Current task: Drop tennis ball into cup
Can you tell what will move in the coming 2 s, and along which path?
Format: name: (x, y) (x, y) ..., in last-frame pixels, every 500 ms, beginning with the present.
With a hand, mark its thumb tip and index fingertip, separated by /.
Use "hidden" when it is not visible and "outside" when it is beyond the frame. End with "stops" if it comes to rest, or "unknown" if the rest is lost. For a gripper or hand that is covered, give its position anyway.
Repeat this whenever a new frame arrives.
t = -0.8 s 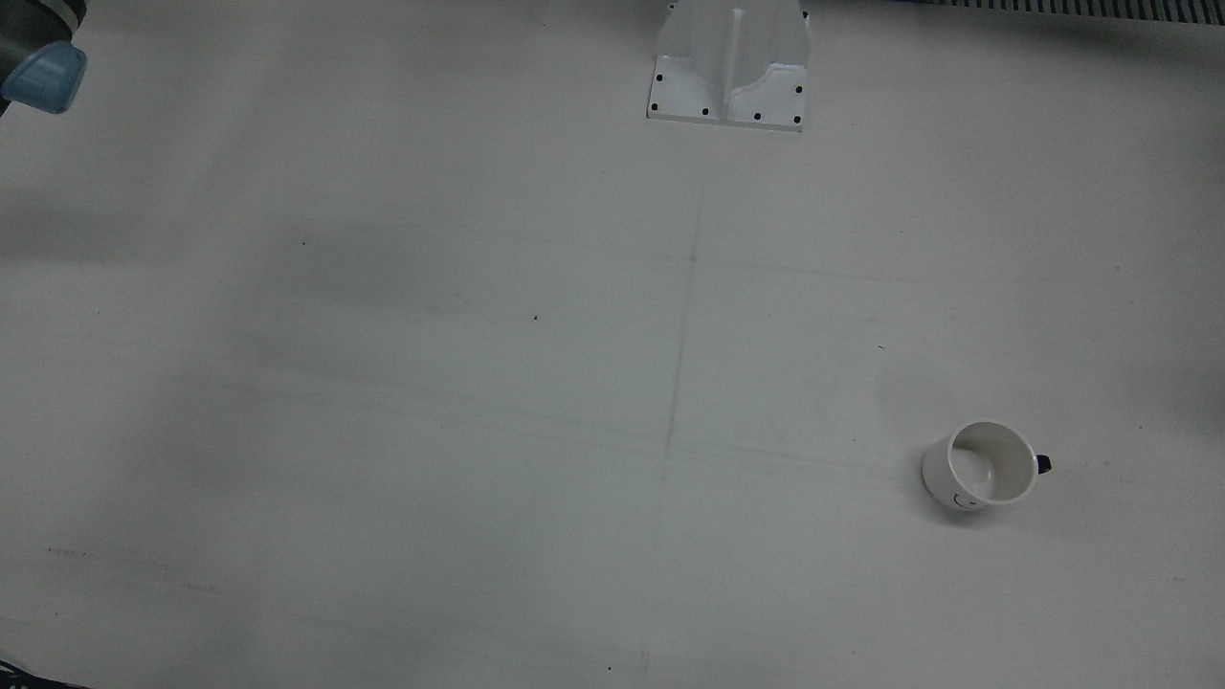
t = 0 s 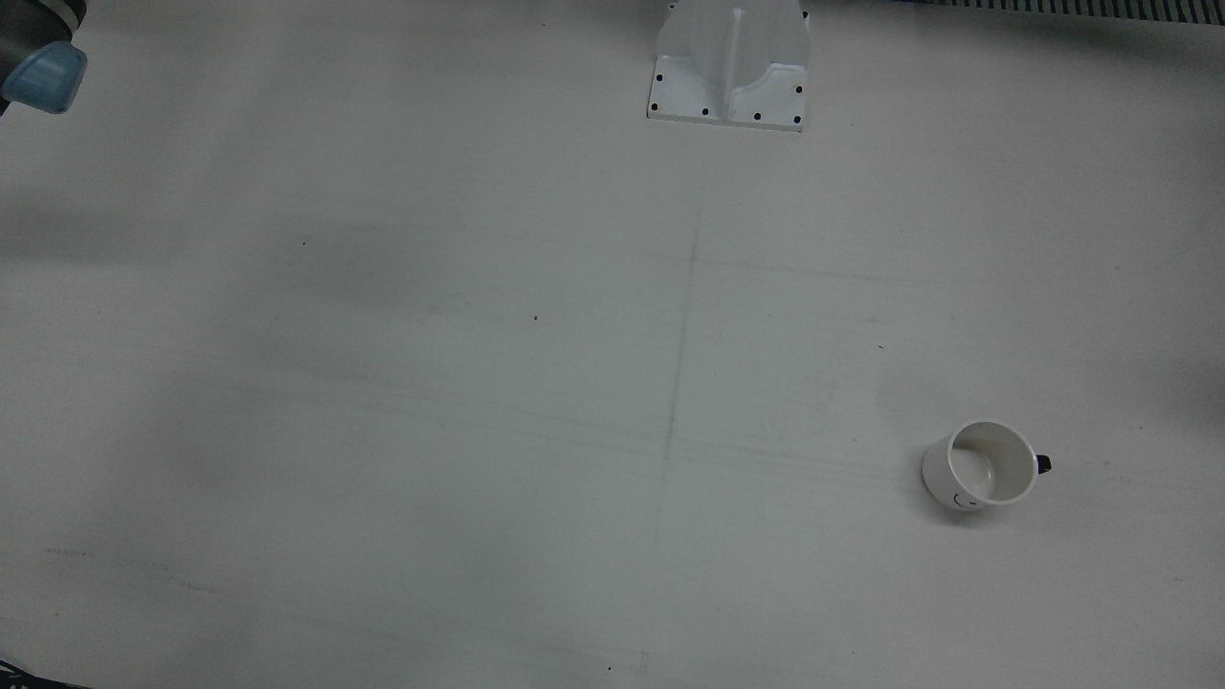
yellow tennis ball: hidden hidden hidden (1055, 444) (997, 442)
five-fingered robot hand: outside outside outside (1009, 406)/(997, 433) (1009, 396)/(965, 522)

